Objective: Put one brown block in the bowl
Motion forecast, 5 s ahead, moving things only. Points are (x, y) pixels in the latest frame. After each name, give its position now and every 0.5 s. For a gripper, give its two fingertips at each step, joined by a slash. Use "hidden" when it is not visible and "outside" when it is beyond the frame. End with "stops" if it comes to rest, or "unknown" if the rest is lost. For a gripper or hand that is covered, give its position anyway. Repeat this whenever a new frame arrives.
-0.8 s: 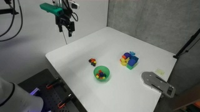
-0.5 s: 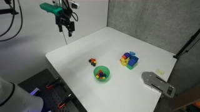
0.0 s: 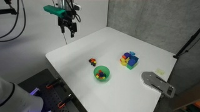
gripper: (72, 38)/(64, 34) (80, 39)/(72, 35) (85, 44)/(78, 41) (87, 51)/(81, 48) (88, 55)/(83, 51) (89, 57)/(84, 53) (89, 60)/(84, 57) (89, 62)/(84, 58) (89, 63)/(85, 59) (90, 62)/(86, 58) (91, 61)/(87, 59)

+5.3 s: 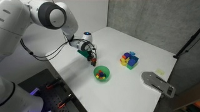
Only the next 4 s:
brown block: (89, 60) (91, 55) (96, 57) (99, 66) (100, 71) (99, 73) stops
gripper: (90, 60)/(88, 59) (92, 56)/(90, 55) (97, 57)/(95, 56) (102, 67)/(100, 65) (104, 72)/(99, 68) (102, 64)/(96, 59) (96, 54)/(88, 48) (88, 41)/(80, 36) (84, 35)/(76, 30)

